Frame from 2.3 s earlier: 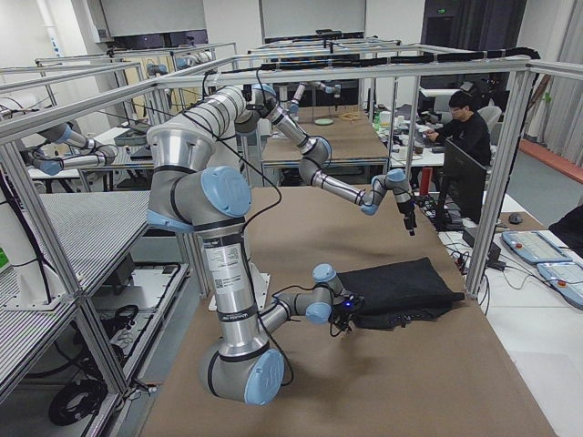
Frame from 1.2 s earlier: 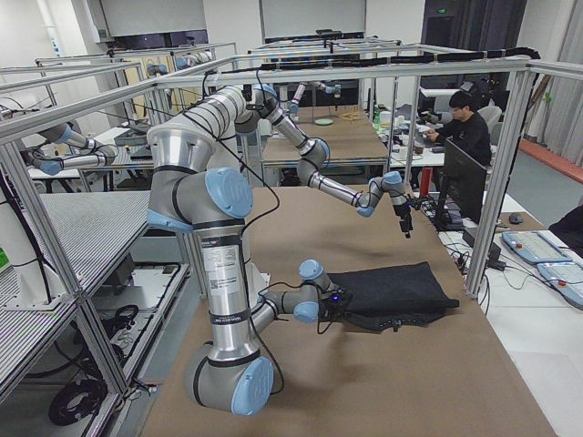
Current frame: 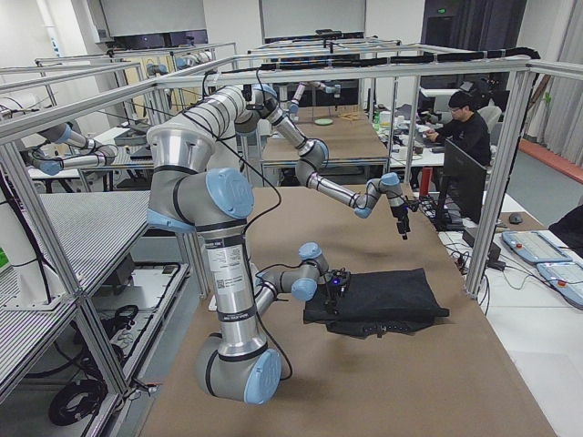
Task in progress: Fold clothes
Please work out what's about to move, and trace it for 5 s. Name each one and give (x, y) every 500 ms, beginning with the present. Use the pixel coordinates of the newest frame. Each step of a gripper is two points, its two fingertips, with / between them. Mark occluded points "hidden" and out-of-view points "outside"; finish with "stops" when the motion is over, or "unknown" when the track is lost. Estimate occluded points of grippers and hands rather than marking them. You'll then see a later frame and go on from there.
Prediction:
left gripper: (335, 315)/(335, 310) (349, 319)/(349, 314) (353, 323)/(353, 319) (362, 340)/(363, 335) (355, 333)/(355, 328) (339, 313)/(339, 308) (328, 306)/(328, 301) (321, 312)/(321, 307) (317, 314)/(317, 310) stops

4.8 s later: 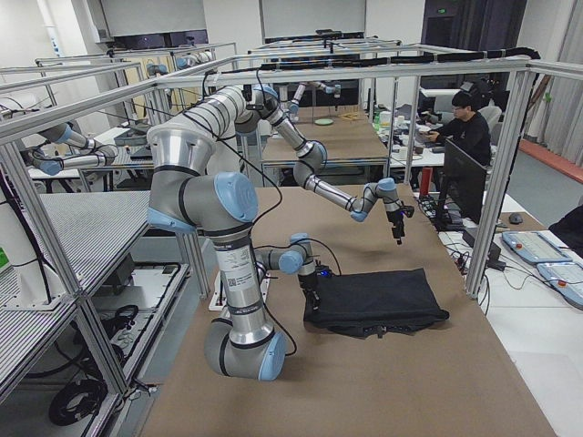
left gripper: (316, 310)/(316, 308) (314, 319)/(314, 315) (314, 326)/(314, 321) (340, 326)/(340, 321) (345, 327)/(345, 322) (347, 328)/(347, 324) (348, 330)/(348, 326) (350, 336)/(350, 333) (354, 343)/(354, 338) (361, 337)/(361, 332) (374, 334)/(374, 330)

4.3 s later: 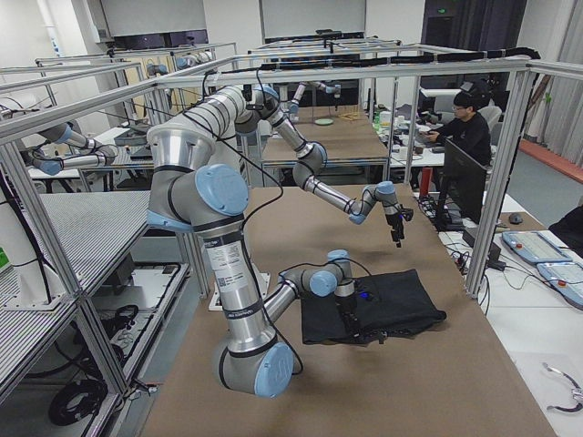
left gripper: (356, 338)/(356, 332) (369, 335)/(369, 331) (381, 333)/(381, 329) (394, 333)/(394, 330) (414, 352)/(414, 348) (410, 342)/(409, 337) (405, 329)/(404, 324) stops
right gripper: (398, 248)/(401, 245) (398, 248)/(401, 245) (398, 248)/(401, 245) (398, 248)/(401, 245) (398, 248)/(401, 245) (388, 250)/(391, 247) (378, 253)/(381, 250) (368, 258)/(371, 256) (360, 266)/(362, 264) (351, 274)/(353, 272) (345, 275)/(347, 274)

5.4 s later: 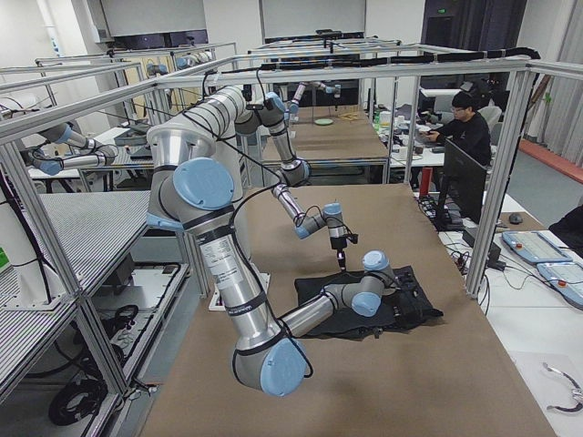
black garment: (365, 303) (363, 295) stops
left gripper: (402, 327)/(401, 321) (402, 327)/(401, 322) (393, 322)/(392, 317) (378, 313)/(378, 308) (364, 308)/(364, 303) (350, 304)/(350, 298) (336, 300)/(336, 294) stops
right gripper: (343, 272)/(344, 270) (346, 265)/(348, 262) (347, 258)/(350, 255) (347, 251)/(350, 248) (333, 255)/(335, 252) (317, 259)/(319, 257) (302, 264)/(304, 261) stops

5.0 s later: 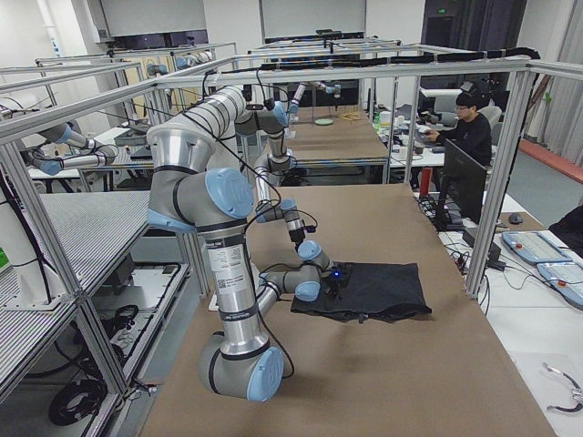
left gripper: (334, 300)/(334, 295) (324, 314)/(324, 308) (316, 322)/(316, 316) (314, 319)/(314, 315) (311, 316)/(311, 313) (311, 314)/(311, 311) (308, 310)/(308, 307) (314, 304)/(314, 302) (320, 299)/(320, 296) (333, 300)/(333, 297) (351, 306)/(351, 301)
right gripper: (302, 262)/(304, 261) (304, 262)/(305, 261) (304, 261)/(306, 260) (304, 261)/(306, 260) (304, 261)/(306, 260) (304, 260)/(306, 259) (305, 258)/(307, 257) (317, 250)/(319, 248) (329, 241)/(331, 240) (347, 243)/(349, 241) (368, 250)/(371, 247)

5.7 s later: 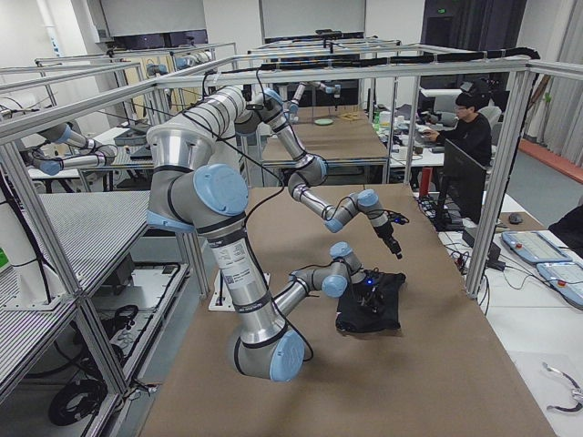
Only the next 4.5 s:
left gripper: (376, 313)/(376, 308) (360, 306)/(360, 301) (353, 303)/(353, 298) (366, 309)/(366, 305) (379, 315)/(379, 311) (393, 323)/(393, 319) (407, 332)/(407, 329) (425, 356)/(426, 351) (449, 407)/(454, 401) (426, 435)/(431, 435)
right gripper: (398, 259)/(402, 257) (399, 256)/(402, 253) (399, 254)/(403, 251) (399, 254)/(402, 251) (399, 254)/(402, 251) (399, 252)/(402, 250) (400, 249)/(402, 246) (398, 236)/(401, 233) (393, 202)/(396, 200) (369, 180)/(372, 178)

